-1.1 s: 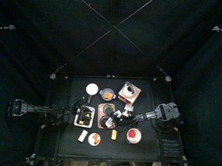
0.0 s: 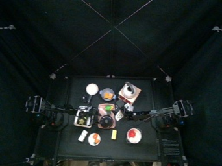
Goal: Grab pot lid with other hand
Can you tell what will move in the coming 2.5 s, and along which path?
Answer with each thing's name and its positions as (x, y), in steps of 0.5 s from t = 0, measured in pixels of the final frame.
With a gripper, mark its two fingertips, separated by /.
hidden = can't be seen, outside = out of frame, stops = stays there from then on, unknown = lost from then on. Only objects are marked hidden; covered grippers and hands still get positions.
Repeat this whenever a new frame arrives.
left gripper: (94, 124)/(98, 119) (100, 126)/(105, 120) (103, 125)/(107, 119) (104, 125)/(108, 119) (105, 124)/(107, 120) (106, 123)/(107, 121)

